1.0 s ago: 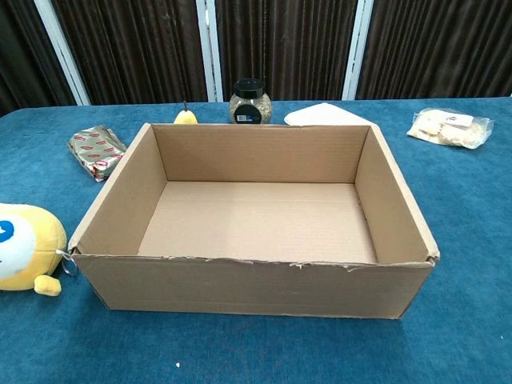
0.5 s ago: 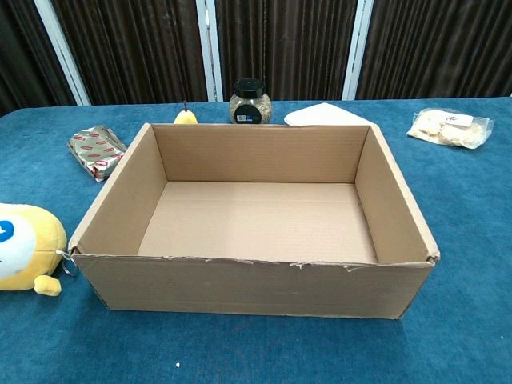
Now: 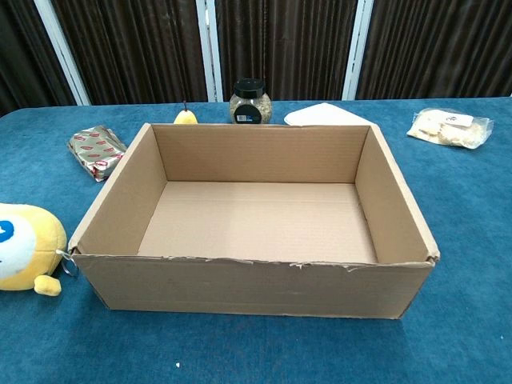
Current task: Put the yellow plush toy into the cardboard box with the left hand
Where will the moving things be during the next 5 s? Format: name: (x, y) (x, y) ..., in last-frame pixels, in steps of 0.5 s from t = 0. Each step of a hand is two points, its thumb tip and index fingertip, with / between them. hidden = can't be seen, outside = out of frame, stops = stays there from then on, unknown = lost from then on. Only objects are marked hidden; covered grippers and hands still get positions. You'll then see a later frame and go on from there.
yellow plush toy: (19, 248) (19, 248) (21, 250) (3, 234) (0, 230) (2, 220) (18, 182) (84, 153) (203, 197) (230, 207) (257, 216)
left robot hand: outside outside (0, 280)/(66, 205) (0, 264)/(11, 190) outside outside outside (77, 181)/(91, 99) (199, 227)/(221, 145) (224, 242)/(259, 156) (190, 188)/(229, 91)

